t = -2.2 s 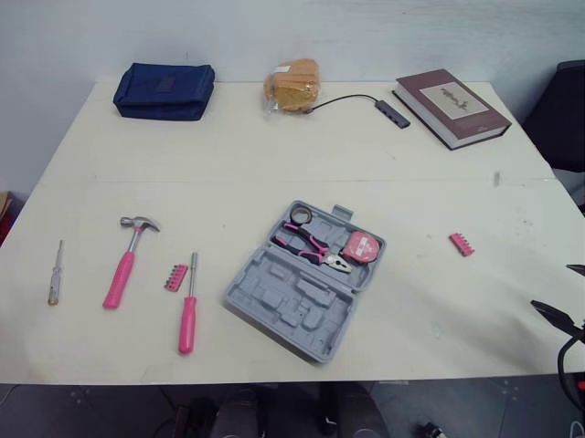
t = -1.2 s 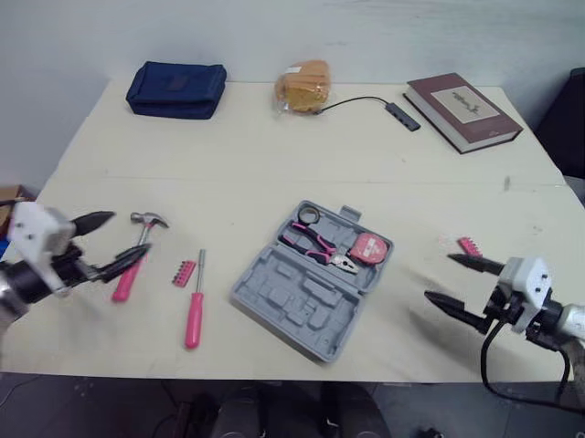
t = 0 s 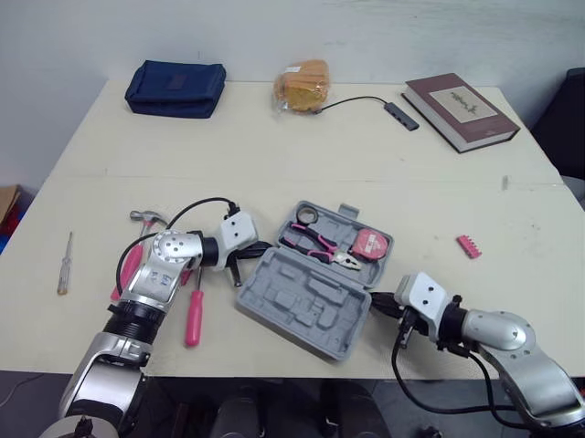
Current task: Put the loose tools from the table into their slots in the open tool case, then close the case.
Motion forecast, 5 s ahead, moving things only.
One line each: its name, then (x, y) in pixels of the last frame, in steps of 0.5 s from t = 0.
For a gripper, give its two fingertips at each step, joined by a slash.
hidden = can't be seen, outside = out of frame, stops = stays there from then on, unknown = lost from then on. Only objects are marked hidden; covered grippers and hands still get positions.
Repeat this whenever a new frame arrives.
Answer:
clear tester screwdriver: (66, 266) (66, 266) (67, 266) hidden (52, 278) (54, 277) (54, 277) (60, 271) (170, 267) (282, 271) (302, 291)
pink-handled hammer: (136, 254) (136, 254) (135, 254) (129, 259) (124, 262) (124, 262) (124, 262) (131, 259) stops
pink bit holder: (184, 272) hidden hidden (178, 276) (173, 279) (173, 278) (173, 278) (178, 276) stops
pink-handled screwdriver: (197, 302) (197, 302) (196, 302) (191, 306) (187, 309) (187, 308) (187, 308) (191, 306) stops
left gripper: (271, 245)/(272, 248) (264, 258)/(265, 261) (239, 259)/(240, 263) outside outside (6, 286)/(54, 281) (26, 283)/(71, 280) (54, 279)/(71, 281) (160, 269)/(164, 275) (266, 265)/(265, 274) (283, 287)/(283, 294)
right gripper: (367, 294)/(367, 299) (372, 286)/(373, 291) (400, 280)/(401, 284) outside outside (516, 216)/(487, 251) (428, 204)/(408, 255) (406, 214)/(390, 273) (428, 232)/(411, 287) (448, 251)/(429, 303) (441, 259)/(420, 312)

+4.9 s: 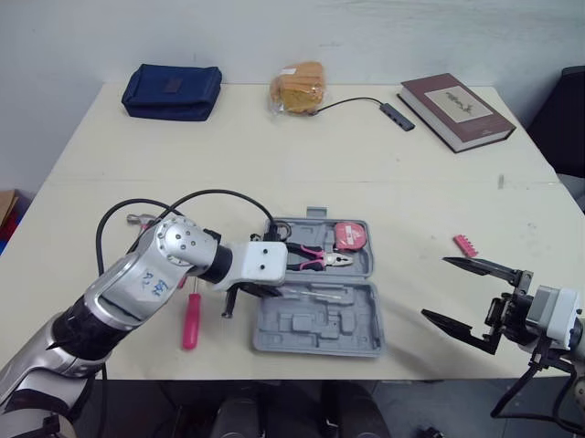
clear tester screwdriver: (302, 292) (305, 286) (309, 283) (310, 284) (312, 284) (313, 284) (315, 285) (314, 288) (309, 287) (303, 288) (298, 289)
pink-handled hammer: (133, 257) (136, 256) (141, 253) (141, 253) (142, 252) (144, 251) (148, 251) (150, 256) (143, 257) (133, 262) (127, 266)
pink-handled screwdriver: (193, 305) (195, 303) (199, 300) (199, 300) (199, 300) (201, 299) (204, 299) (205, 301) (200, 304) (193, 308) (189, 311)
left gripper: (282, 288)/(282, 295) (287, 283)/(287, 289) (294, 277)/(292, 289) (302, 268)/(297, 300) (303, 273)/(301, 289) (305, 278)/(305, 282) (313, 281)/(313, 285) (299, 275)/(301, 283) (197, 242)/(208, 266) (0, 245)/(28, 258) outside
right gripper: (442, 258)/(421, 311) (436, 261)/(416, 314) (435, 263)/(415, 316) (435, 266)/(415, 318) (433, 267)/(413, 318) (431, 268)/(412, 318) (431, 268)/(410, 318) (449, 266)/(424, 315) (521, 263)/(486, 306) outside outside

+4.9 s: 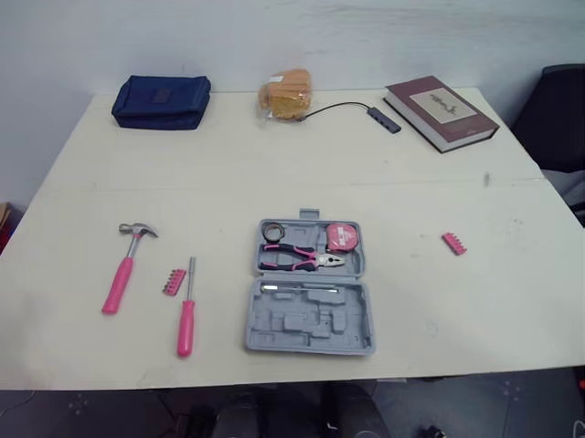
grey tool case: (311, 288) (313, 288) (315, 288) (317, 288) (319, 288) (321, 287) stops
clear tester screwdriver: (298, 289) (300, 289) (302, 288) (304, 288) (306, 288) (308, 287) stops
pink-handled hammer: (126, 266) (129, 264) (132, 262) (135, 261) (139, 256) (175, 245) (286, 278) (311, 299) (318, 301) stops
pink bit holder: (174, 282) (176, 280) (179, 279) (181, 278) (183, 276) (186, 273) hidden hidden hidden hidden (188, 270)
pink-handled screwdriver: (188, 311) (190, 310) (192, 308) (194, 307) (196, 305) (197, 303) (196, 304) (197, 303) stops
left gripper: outside outside (82, 275)/(129, 277) (100, 270)/(139, 272) (127, 259)/(153, 261) (167, 249)/(178, 255) (276, 272)/(272, 292) (303, 289)/(300, 307) (311, 290)/(309, 309) (336, 281)/(326, 308) (327, 295)/(325, 305)
right gripper: outside outside (410, 233)/(387, 286) (402, 237)/(382, 291) (394, 245)/(377, 299) (413, 255)/(395, 307) (442, 277)/(423, 327) (451, 286)/(429, 336) (452, 287)/(428, 334) stops

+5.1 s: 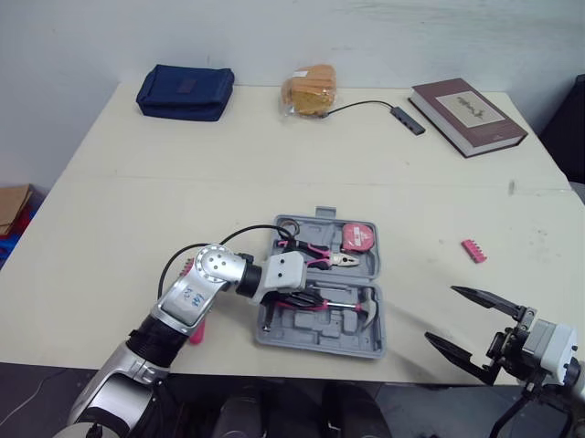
clear tester screwdriver: (311, 287) (310, 287) (310, 287) (309, 288) (303, 289) (301, 289) (299, 289) (300, 289) (301, 289) stops
pink bit holder: (188, 270) (189, 272) (191, 274) (188, 275) (181, 279) (178, 281) (175, 282) (176, 281) (177, 279) (183, 270) (186, 275)
pink-handled screwdriver: (200, 301) (201, 302) (202, 303) (200, 304) (193, 309) (191, 310) (189, 311) (190, 310) (192, 309) (199, 306) (198, 307)
left gripper: (324, 298)/(324, 304) (315, 290)/(314, 295) (306, 282)/(305, 286) (192, 231)/(206, 252) (1, 262)/(45, 269) (23, 258)/(69, 268) (106, 255)/(146, 276) (126, 282)/(166, 297) (152, 279)/(184, 292) (169, 275)/(182, 281) (170, 280)/(188, 294)
right gripper: (451, 287)/(425, 334) (467, 279)/(438, 325) (483, 271)/(450, 316) (539, 269)/(500, 312) outside (562, 267)/(546, 301) (465, 243)/(435, 290) (427, 245)/(406, 298) (423, 246)/(401, 299) (424, 252)/(402, 305) (425, 256)/(402, 308)

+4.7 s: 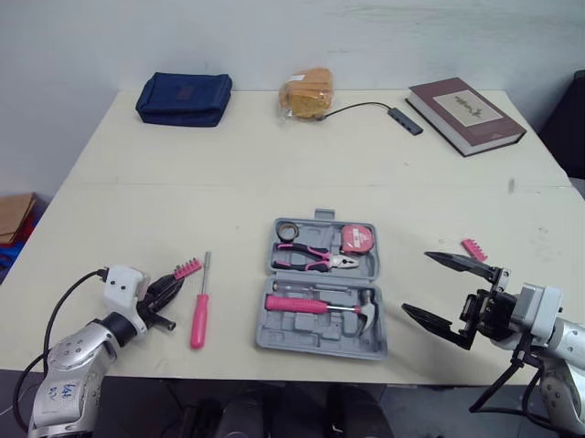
pink bit holder: (187, 268) (185, 279) (182, 280) (181, 280) (178, 282) (170, 287) (171, 287) (174, 284) (179, 275) (217, 283) (262, 316)
pink-handled screwdriver: (201, 305) (196, 308) stops
left gripper: (175, 275)/(185, 278) (166, 284)/(191, 304) (168, 268)/(185, 300) (174, 273)/(185, 294) (175, 279)/(183, 290) (157, 282)/(175, 302) (154, 276)/(180, 302) (167, 274)/(183, 291) (182, 267)/(188, 278) (221, 274)/(224, 289) (268, 306)/(266, 325)
right gripper: (424, 253)/(401, 306) (425, 258)/(402, 309) (423, 258)/(399, 309) (422, 253)/(396, 304) (420, 247)/(394, 298) (416, 243)/(391, 295) (412, 243)/(388, 294) (412, 245)/(388, 295) (413, 246)/(388, 297) (410, 257)/(390, 310) (401, 280)/(391, 340)

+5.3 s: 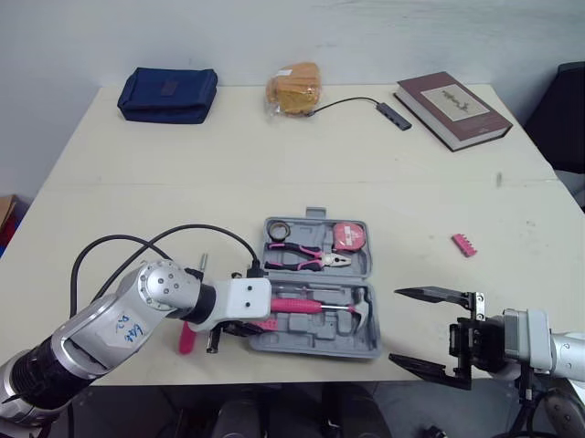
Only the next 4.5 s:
clear tester screwdriver: (303, 289) (309, 288) (309, 288) (311, 287) (313, 287) (314, 287) (310, 287) (303, 289) stops
pink bit holder: (261, 324) (277, 319) (280, 319) (282, 318) (283, 318) (285, 318) (282, 318) (276, 322) stops
pink-handled screwdriver: (194, 308) (200, 305) (200, 305) (200, 305) (202, 304) (206, 305) (199, 306) (193, 311) stops
left gripper: (266, 314)/(264, 331) (281, 310)/(279, 327) (284, 311)/(282, 328) (289, 295)/(288, 336) (280, 313)/(279, 318) (284, 315)/(283, 320) (229, 243)/(242, 275) (54, 280)/(96, 297) (95, 245)/(134, 267) (215, 229)/(237, 269)
right gripper: (394, 291)/(388, 356) (394, 287)/(386, 349) (394, 284)/(385, 346) (394, 279)/(384, 339) (393, 278)/(382, 337) (396, 275)/(384, 331) (473, 267)/(441, 314) (583, 315)/(569, 345) (579, 273)/(526, 285) (487, 249)/(453, 264)

